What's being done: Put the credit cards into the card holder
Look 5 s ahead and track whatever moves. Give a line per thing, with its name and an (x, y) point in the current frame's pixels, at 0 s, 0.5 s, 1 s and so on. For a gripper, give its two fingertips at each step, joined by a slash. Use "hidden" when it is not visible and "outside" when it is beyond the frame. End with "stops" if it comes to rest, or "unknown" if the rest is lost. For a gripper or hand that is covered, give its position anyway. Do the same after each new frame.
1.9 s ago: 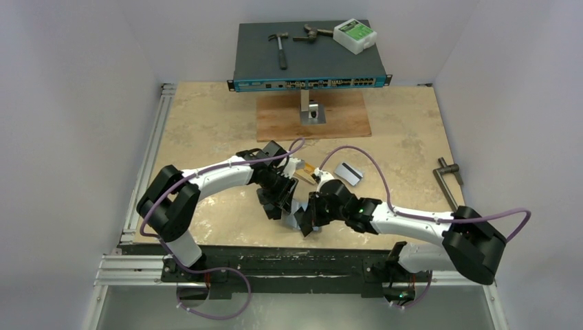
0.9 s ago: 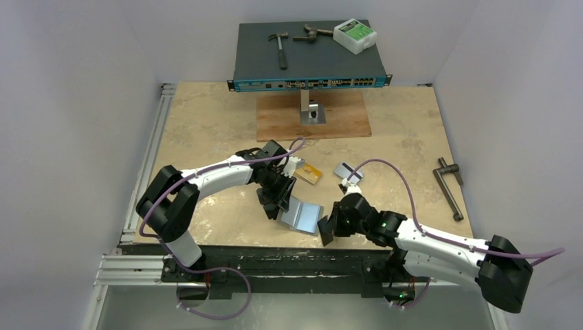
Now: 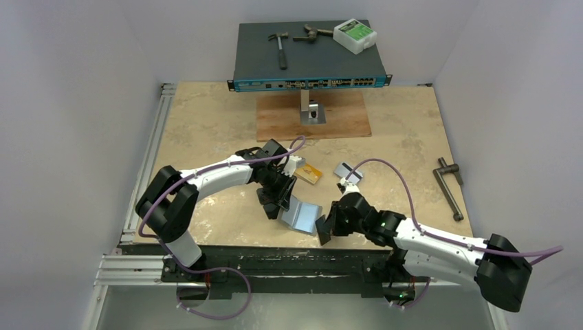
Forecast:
black credit card: (323, 230) (323, 228) (322, 228) (321, 229) (321, 230) (318, 229) (315, 226) (314, 222) (318, 224) (323, 227) (323, 229)
robot's right gripper: (321, 227)/(322, 228) (321, 225)/(322, 225) (320, 225)/(321, 225) (321, 228)/(322, 228) (320, 228)/(321, 228) (318, 227)/(319, 227) (314, 223)/(314, 223) (311, 219)/(312, 219) (315, 217)/(316, 217) (321, 225)/(322, 225) (322, 226)/(322, 226)

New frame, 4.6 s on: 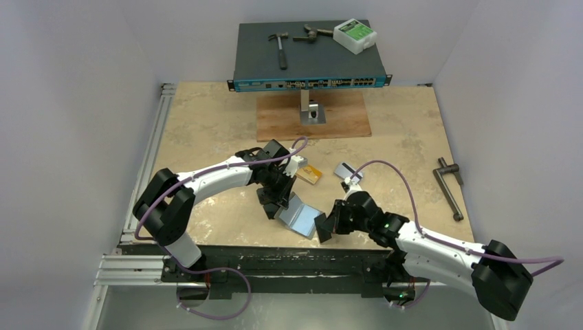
blue card holder: (299, 215) (300, 215) (300, 215) (299, 215) (299, 215) (299, 215) (298, 215) (301, 209) (312, 192) (319, 174) (320, 162)
black credit card: (323, 228) (323, 229) (323, 231) (317, 226) (311, 221) (306, 217) (306, 215) (312, 210) (328, 189) (335, 168) (332, 156)
robot's left gripper: (287, 206)/(288, 207) (287, 206)/(288, 207) (287, 206)/(288, 207) (287, 206)/(288, 207) (285, 203)/(293, 207) (287, 200)/(295, 202) (288, 208)/(294, 210) (292, 209)/(292, 209) (306, 183)/(306, 184) (309, 172)/(309, 172) (304, 155)/(304, 156)
robot's right gripper: (321, 225)/(322, 225) (322, 226)/(323, 226) (322, 229)/(323, 229) (318, 226)/(319, 226) (311, 219)/(312, 219) (304, 214)/(304, 214) (303, 213)/(303, 213) (308, 212)/(309, 212) (331, 184)/(332, 183) (334, 165)/(334, 165) (333, 152)/(333, 152)

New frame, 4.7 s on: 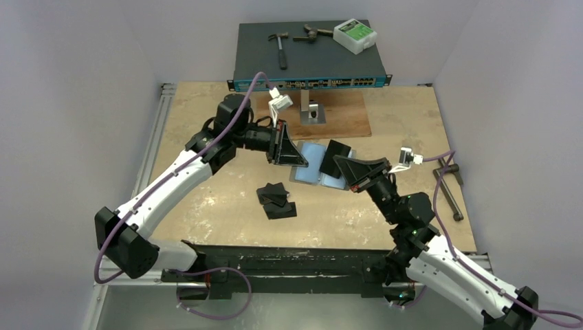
blue card holder: (322, 165) (318, 158) (315, 155) (314, 156) (313, 157) (313, 156) (312, 156) (311, 156) stops
black credit card: (334, 159) (331, 154) (327, 151) (323, 152) (321, 154) (319, 156) (318, 158) (318, 158) (316, 158) (314, 159) (311, 161)
robot's left gripper: (308, 162)/(308, 162) (303, 153)/(303, 154) (299, 154)/(299, 155) stops
robot's right gripper: (334, 155)/(335, 155) (331, 150)/(331, 150) (329, 146)/(329, 146) (326, 147)/(326, 146) (319, 152)/(319, 152) (318, 155)/(318, 155) (317, 155)/(317, 155) (318, 155)/(318, 155) (316, 156)/(316, 155) (313, 158)/(313, 157) (311, 157)/(311, 156)

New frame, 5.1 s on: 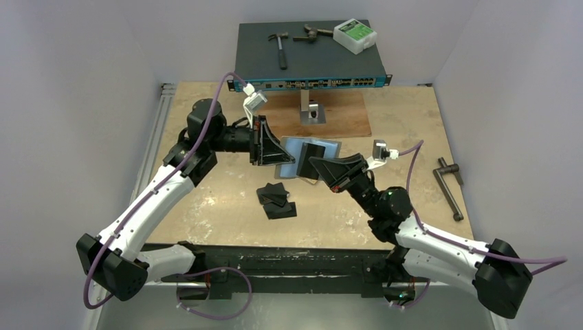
blue card holder: (308, 159) (304, 161) (302, 158) (302, 158) (297, 157) (295, 160) (292, 160) (288, 159) (287, 160) (289, 167) (304, 184)
black credit card: (311, 161) (307, 164) (303, 161) (303, 160) (300, 159) (298, 161) (295, 161) (291, 160) (285, 160) (285, 163) (298, 177)
robot's left gripper: (295, 157)/(295, 159) (295, 160)/(295, 161) (297, 157)/(297, 158) (298, 157)/(298, 158) (296, 157)/(296, 158) (292, 160)/(293, 160) (291, 160)/(292, 160) (289, 158)/(289, 159) (287, 158)/(289, 159) (288, 161)/(289, 162) (301, 181)/(303, 181)
robot's right gripper: (310, 158)/(310, 158) (306, 161)/(306, 160) (302, 157)/(302, 157) (301, 160)/(304, 154) (304, 163)/(311, 160) (305, 160)/(312, 157) (299, 163)/(305, 160) (287, 165)/(294, 162) (276, 168)/(286, 163) (272, 175)/(287, 167) (316, 166)/(338, 163)

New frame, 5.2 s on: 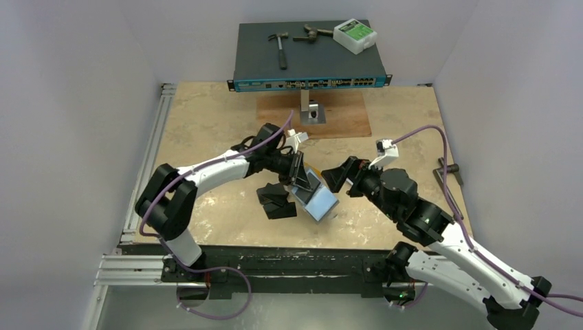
blue card holder: (313, 193) (317, 206) (315, 212) (313, 212) (311, 211) (313, 211) (314, 211) (316, 212) (313, 213) stops
black credit card: (306, 186) (309, 200) (305, 206) (305, 207) (305, 206) (306, 206) (307, 206) (309, 206) (305, 209) stops
robot's left gripper: (311, 189)/(313, 189) (309, 204)/(316, 203) (298, 206)/(308, 206) (293, 192)/(303, 200) (287, 188)/(289, 200) (289, 196)/(292, 206) (294, 198)/(296, 206) (296, 208)/(296, 214) (293, 216)/(293, 222) (291, 208)/(291, 216) (294, 198)/(294, 204)
robot's right gripper: (322, 171)/(345, 172) (323, 182)/(343, 185) (318, 197)/(332, 199) (316, 207)/(322, 208) (314, 209)/(316, 210) (318, 219)/(320, 220) (321, 216)/(322, 216) (323, 208)/(323, 208) (314, 211)/(315, 211) stops

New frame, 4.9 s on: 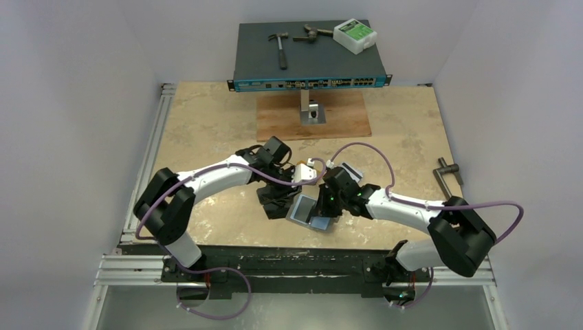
robot's left gripper: (293, 196)/(293, 203) (291, 206)/(291, 211) (293, 213)/(292, 219) (293, 213)/(293, 219) (293, 214)/(293, 218) (293, 213)/(293, 218) (293, 214)/(293, 218) (291, 211)/(290, 219) (274, 183)/(277, 201) (244, 159)/(257, 183) (252, 159)/(263, 182)
robot's right gripper: (314, 213)/(314, 214) (318, 215)/(318, 215) (318, 212)/(319, 212) (307, 209)/(308, 209) (314, 207)/(314, 207) (319, 212)/(320, 212) (313, 211)/(314, 211) (318, 202)/(320, 203) (313, 166)/(336, 168) (308, 158)/(332, 159) (307, 164)/(328, 163)

